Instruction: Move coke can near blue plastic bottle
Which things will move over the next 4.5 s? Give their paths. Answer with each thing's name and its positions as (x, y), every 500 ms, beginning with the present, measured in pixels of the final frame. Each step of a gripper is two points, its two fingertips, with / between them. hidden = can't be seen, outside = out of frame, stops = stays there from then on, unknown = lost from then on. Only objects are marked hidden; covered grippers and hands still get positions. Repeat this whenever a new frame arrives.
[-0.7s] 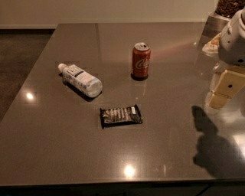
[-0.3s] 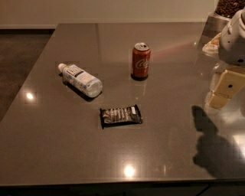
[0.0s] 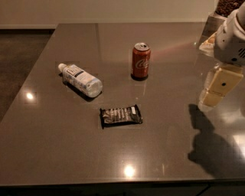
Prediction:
red coke can: (140, 61) (140, 61) (140, 61) (140, 61) (140, 61) (139, 62) (135, 62) (129, 63) (117, 63) (104, 65)
robot gripper: (203, 109)/(200, 48) (183, 99)/(190, 47) (165, 89)/(179, 46) (147, 80)/(167, 45) (133, 74)/(153, 44) (125, 69)/(143, 45) (124, 65)/(136, 48) (120, 61)/(127, 50) (108, 62)/(114, 50) (95, 64)/(102, 52)

